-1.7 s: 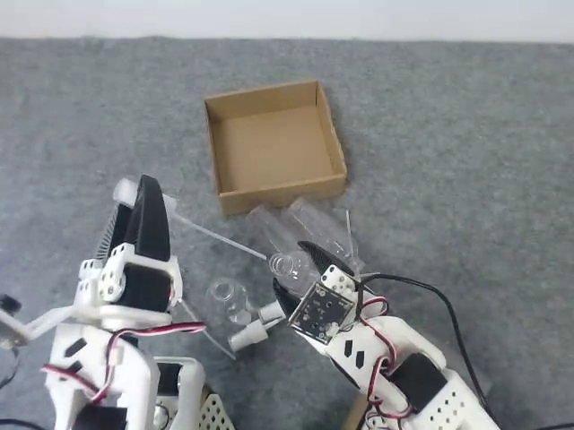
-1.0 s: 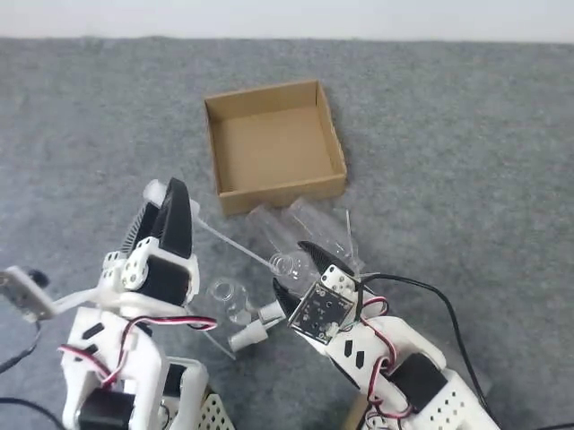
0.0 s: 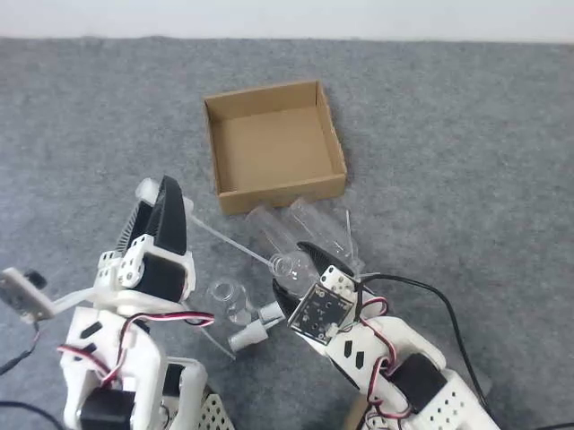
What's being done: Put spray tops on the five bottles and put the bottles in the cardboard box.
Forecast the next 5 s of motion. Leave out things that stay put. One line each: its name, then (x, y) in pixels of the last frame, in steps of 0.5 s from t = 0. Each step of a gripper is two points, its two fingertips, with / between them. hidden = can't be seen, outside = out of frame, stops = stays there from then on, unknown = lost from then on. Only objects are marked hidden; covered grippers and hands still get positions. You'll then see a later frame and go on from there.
white spray top with tube: (182, 212) (199, 215) (229, 222) (240, 226) (261, 238) (269, 243) (273, 262) (282, 257) (291, 253) (293, 245) (294, 242)
clear plastic bottle: (299, 273) (299, 273) (299, 274) (299, 274) (302, 278) (302, 279) (302, 278) (308, 273) (314, 268) (313, 262) (312, 259)
left gripper: (148, 192)/(167, 176) (168, 195)/(190, 179) (205, 200)/(232, 194) (218, 204)/(246, 199) (243, 212)/(273, 213) (252, 215)/(283, 219) (263, 212)/(296, 223) (246, 209)/(281, 217) (230, 206)/(267, 210) (226, 204)/(262, 207) (238, 204)/(274, 211)
right gripper: (273, 279)/(297, 243) (273, 279)/(297, 243) (272, 279)/(296, 243) (272, 279)/(296, 243) (275, 285)/(299, 249) (275, 285)/(300, 250) (275, 283)/(300, 246) (279, 276)/(305, 241) (283, 268)/(310, 237) (279, 257)/(309, 225) (279, 251)/(309, 219)

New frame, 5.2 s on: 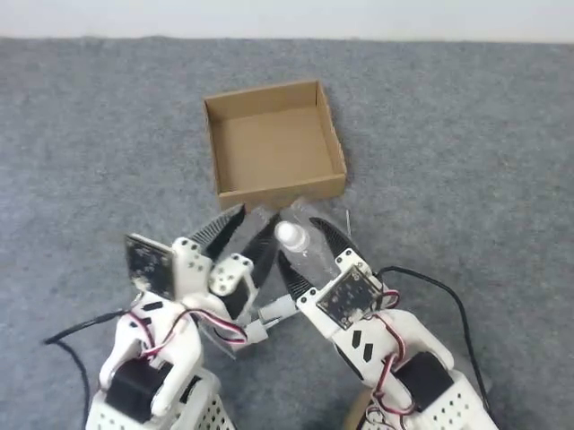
white spray top with tube: (295, 241) (317, 262) (315, 266) (326, 258) (327, 260) (326, 260) (326, 260) (326, 260) (327, 259) (330, 255) (335, 252)
clear plastic bottle: (312, 258) (310, 248) (308, 250) (318, 241) (318, 242) (318, 242) (318, 242) (318, 242) (319, 241) (320, 236) (323, 230)
left gripper: (244, 204)/(280, 212) (273, 218)/(307, 233) (252, 208)/(286, 219) (227, 193)/(257, 200) (212, 190)/(218, 193) (142, 184)/(148, 185) (139, 202)/(145, 202) (141, 209)/(146, 209) stops
right gripper: (279, 250)/(309, 218) (279, 250)/(309, 218) (281, 257)/(309, 224) (292, 245)/(325, 216) (294, 247)/(326, 219) (293, 248)/(325, 219) (293, 248)/(325, 219) (293, 248)/(325, 219) (293, 247)/(325, 219) (294, 242)/(328, 213) (294, 232)/(329, 202)

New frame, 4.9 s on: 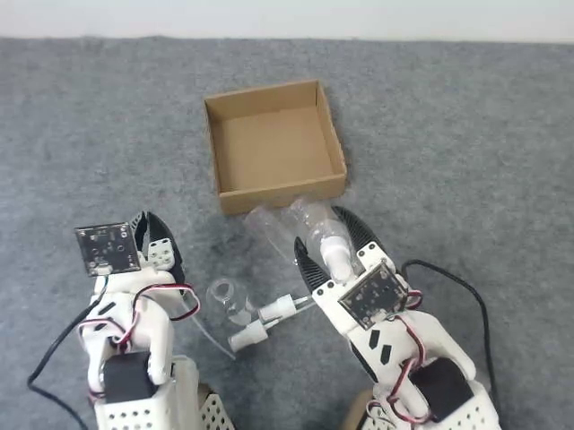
cardboard box: (274, 147) (274, 147) (274, 147) (274, 147) (274, 147) (274, 147) (281, 149) (295, 158) (303, 163) stops
clear plastic bottle: (283, 242) (283, 242) (283, 242) (283, 242) (283, 242) (283, 242) (283, 244) (274, 254) (268, 261) stops
clear plastic bottle: (323, 235) hidden hidden hidden (323, 235) (323, 235) (324, 238) (320, 251) (318, 258) stops
white spray top with tube: hidden hidden hidden hidden (359, 288) (359, 288) (360, 289) (362, 298) (364, 303) stops
right gripper: (297, 236)/(332, 206) (282, 214)/(316, 185) (267, 192)/(301, 164) (252, 169)/(285, 143) (265, 134)/(301, 116) (274, 144)/(309, 127) (295, 156)/(330, 140) (308, 165)/(344, 150) (312, 160)/(348, 145) (288, 147)/(324, 131) (269, 140)/(304, 124)

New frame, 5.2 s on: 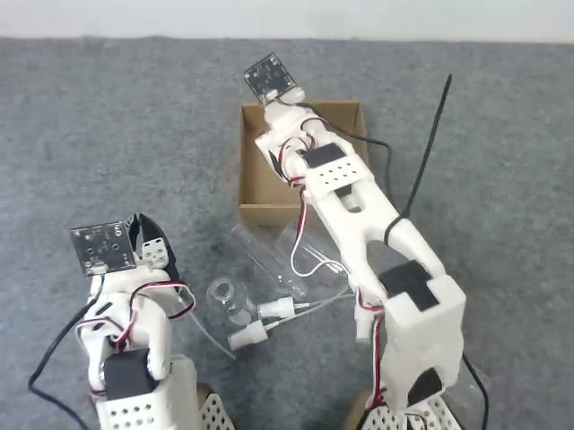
cardboard box: (303, 163) (303, 163) (303, 163) (304, 163) (304, 162) (304, 162) (312, 162) (318, 162) stops
clear plastic bottle: (318, 258) (318, 258) (318, 258) (318, 258) (318, 258) (318, 258) (321, 260) (328, 264) stops
right gripper: (265, 136)/(299, 121) (260, 131)/(295, 118) (252, 128)/(287, 116) (244, 129)/(279, 116) (244, 136)/(279, 123) (246, 150)/(281, 136) (249, 154)/(284, 141) (249, 161)/(290, 144) (252, 162)/(296, 142) (255, 161)/(303, 139) (259, 160)/(309, 137)

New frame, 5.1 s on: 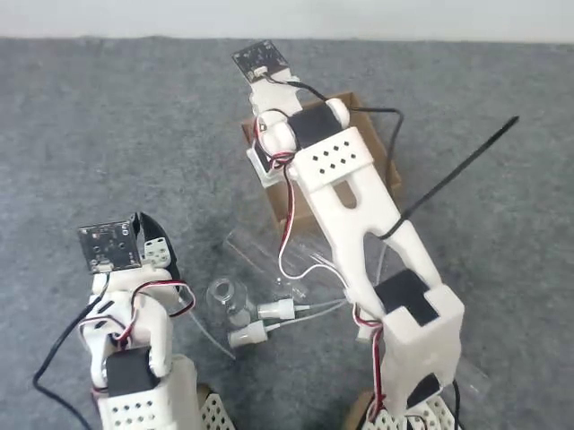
left gripper: (136, 212)/(142, 212) (124, 215)/(130, 215) (118, 216)/(123, 216) (112, 218)/(117, 217) (107, 219)/(112, 218) stops
right gripper: (260, 159)/(310, 136) (253, 187)/(302, 157) (257, 217)/(311, 178) (264, 247)/(324, 198) (267, 278)/(329, 218) (254, 314)/(302, 239) (243, 344)/(273, 264) (227, 340)/(257, 259) (215, 339)/(245, 255) (211, 334)/(239, 260) (207, 328)/(233, 265)

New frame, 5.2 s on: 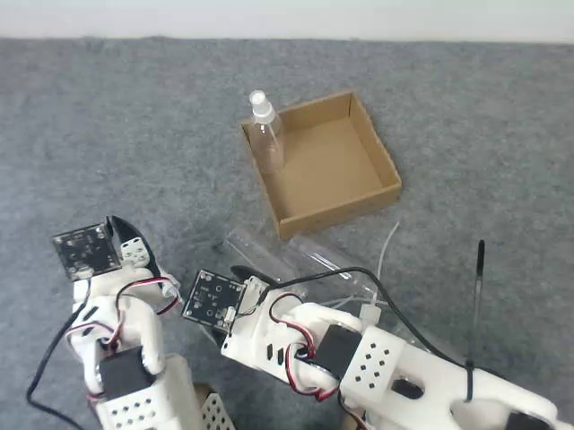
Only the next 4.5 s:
clear plastic bottle: hidden hidden hidden hidden (252, 287) (257, 282) (263, 276) (270, 271) stops
left gripper: (107, 217)/(111, 216) (107, 217)/(111, 216) (107, 217)/(111, 216) (103, 215)/(113, 213) (100, 216)/(115, 212) (96, 220)/(119, 215) (93, 224)/(122, 217) (91, 226)/(124, 219) (102, 242)/(137, 235) (118, 254)/(154, 245)
right gripper: (205, 326)/(231, 267) (204, 321)/(222, 279) (215, 314)/(236, 271) (226, 308)/(247, 265) (235, 302)/(256, 260) (240, 297)/(263, 254) (246, 291)/(270, 249) (252, 286)/(278, 245) stops

